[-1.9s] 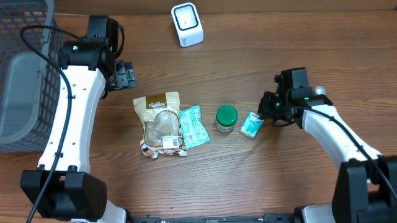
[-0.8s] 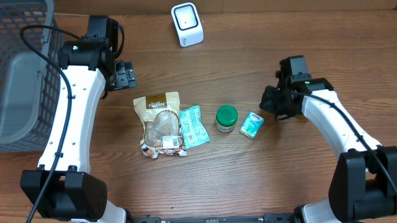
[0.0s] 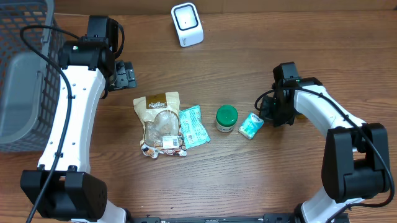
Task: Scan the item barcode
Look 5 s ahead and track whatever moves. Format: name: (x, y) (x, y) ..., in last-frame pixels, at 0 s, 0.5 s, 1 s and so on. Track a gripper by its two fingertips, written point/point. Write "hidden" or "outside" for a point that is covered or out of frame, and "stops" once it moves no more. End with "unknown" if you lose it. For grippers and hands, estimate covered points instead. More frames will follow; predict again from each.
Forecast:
small teal tissue pack: (251, 126) (251, 126) (250, 127) (249, 128) (249, 128) (248, 136) (248, 138) (249, 139) (250, 135) (254, 125) (252, 121)
robot's right gripper: (268, 119)/(268, 119) (265, 106)/(267, 106) (267, 120)/(268, 120) (272, 142)/(273, 142) (263, 103)/(265, 103) (260, 125)/(262, 125) (268, 142)/(269, 142) (254, 133)/(260, 133) (253, 136)/(253, 136) (259, 126)/(259, 126) (257, 120)/(257, 120)

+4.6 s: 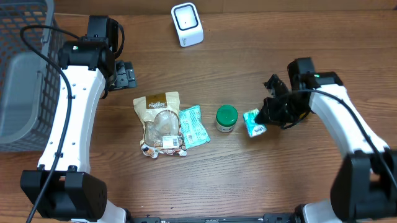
small teal tissue pack: (254, 123) (251, 120) (249, 118) (248, 115) (250, 111) (253, 107) (254, 106) (253, 104) (252, 101) (261, 101) (272, 103)
robot's right gripper: (258, 121)/(258, 121) (257, 120)/(257, 120) (253, 119)/(253, 119) (256, 108)/(256, 108) (258, 104)/(258, 104) (256, 106)/(256, 106) (256, 106)/(256, 106) (256, 105)/(256, 105) (251, 102)/(251, 102) (253, 100)/(253, 100) (274, 105)/(274, 105)

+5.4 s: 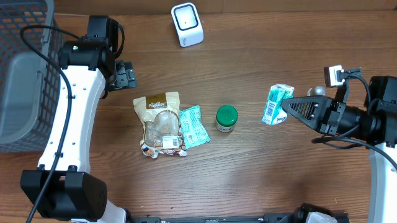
small teal tissue pack: (277, 104) (277, 104) (277, 104) (280, 97) (266, 106) (254, 112) (251, 108) (249, 105) (234, 47) (208, 11) hidden
robot's right gripper: (274, 105)/(274, 105) (274, 105)/(274, 105) (274, 104)/(274, 104) (276, 98)/(276, 98) (272, 100)/(272, 100) (246, 116)/(246, 116) (246, 109)/(246, 109) (251, 105)/(251, 105) (240, 48)/(240, 48) (214, 15)/(215, 15) (199, 14)/(199, 14)

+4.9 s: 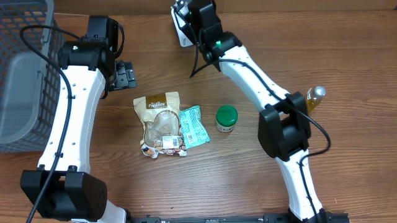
small teal tissue pack: hidden (190, 10) (189, 9) hidden (271, 81) (274, 93) (277, 105) stops
robot's right gripper: (200, 15)/(200, 15) (202, 13)/(202, 13) (200, 12)/(200, 12) (203, 13)/(203, 13) (258, 48)/(258, 48) (283, 93)/(283, 93) (275, 99)/(289, 100) (254, 96)/(274, 97) (228, 87)/(258, 92) (222, 89)/(252, 95) (223, 94)/(253, 100)

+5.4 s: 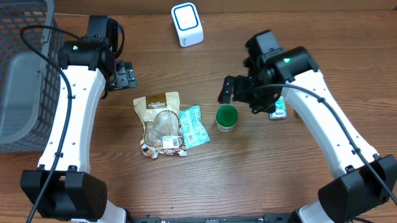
robot's right gripper: (220, 103)/(250, 108) (216, 99)/(247, 104) (216, 95)/(247, 99) (218, 96)/(248, 101) (218, 108)/(246, 113) (212, 117)/(240, 120) (217, 118)/(245, 121) (220, 116)/(248, 119) (219, 118)/(243, 122) (221, 118)/(240, 122) (222, 119)/(240, 121)

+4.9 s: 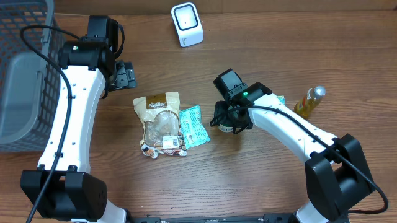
jar with green lid: (228, 119) (228, 119) (228, 119) (231, 117) (233, 116) stops
robot's right gripper: (222, 119)/(241, 121) (221, 119)/(241, 121) (222, 119)/(240, 121) (228, 117)/(245, 117) (224, 116)/(249, 117) (229, 117)/(246, 116) (223, 119)/(251, 113) (230, 109)/(259, 110) (231, 108)/(258, 109) (229, 111)/(255, 114) (229, 112)/(253, 114)

